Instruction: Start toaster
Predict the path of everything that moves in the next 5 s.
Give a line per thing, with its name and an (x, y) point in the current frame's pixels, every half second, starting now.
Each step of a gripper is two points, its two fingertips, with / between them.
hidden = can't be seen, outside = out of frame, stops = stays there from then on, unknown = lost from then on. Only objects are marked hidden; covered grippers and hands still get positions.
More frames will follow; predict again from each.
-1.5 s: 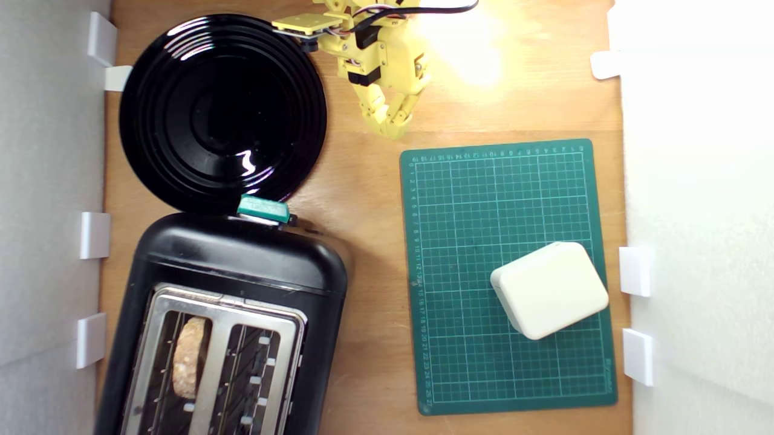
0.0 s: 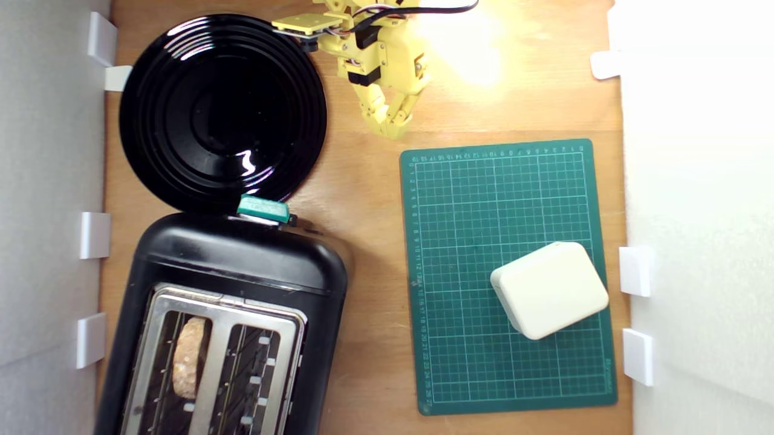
yellow gripper: (387, 134)/(397, 134) (387, 134)/(397, 134) (387, 134)/(397, 134) (387, 134)/(397, 134) (387, 134)/(397, 134) (387, 134)/(397, 134) (387, 134)/(397, 134) (383, 134)/(393, 135) (351, 134)/(363, 137) (310, 153)/(323, 155) (283, 172)/(295, 176)

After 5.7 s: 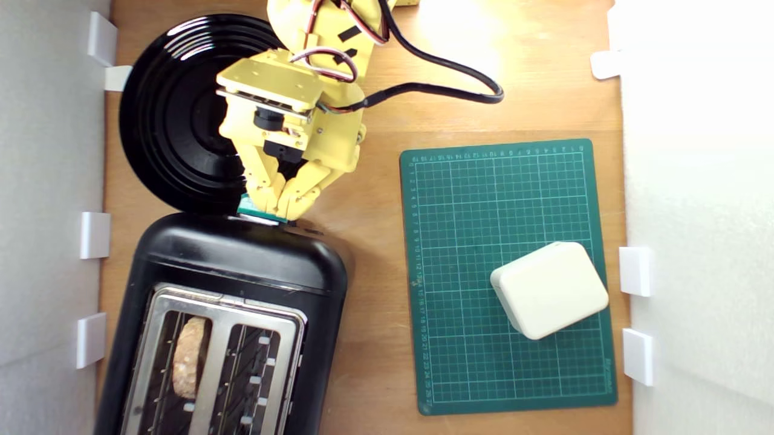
green toaster lever: (264, 209) (266, 210) (275, 213) stops
slice of bread: (189, 358) (193, 355) (204, 348) hidden hidden hidden hidden hidden hidden hidden hidden
yellow gripper: (269, 214)/(281, 217) (260, 216)/(272, 220) (267, 216)/(278, 220) (270, 216)/(281, 220) (273, 216)/(284, 220) (270, 217)/(281, 221) (270, 217)/(281, 221) (271, 216)/(282, 219) (272, 214)/(283, 217) (265, 209)/(276, 213) (266, 194)/(280, 198)

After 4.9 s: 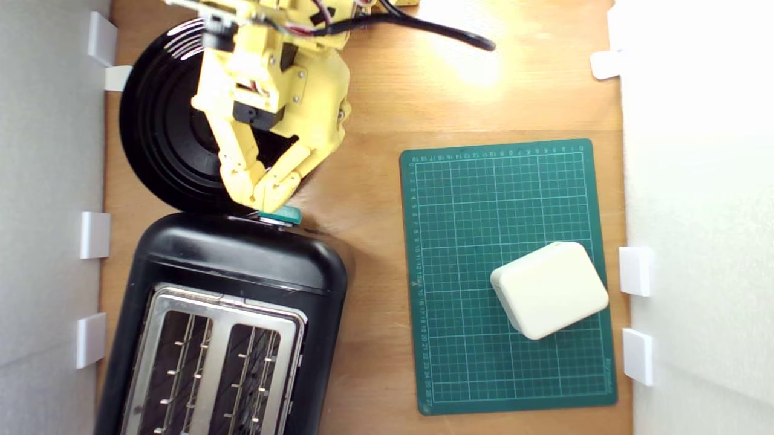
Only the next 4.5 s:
yellow gripper: (247, 204)/(260, 209) (333, 159)/(347, 161) (377, 144)/(391, 144) (382, 142)/(393, 142) (387, 140)/(397, 140) (394, 139)/(404, 139) (394, 139)/(404, 139) (395, 139)/(405, 139) stops

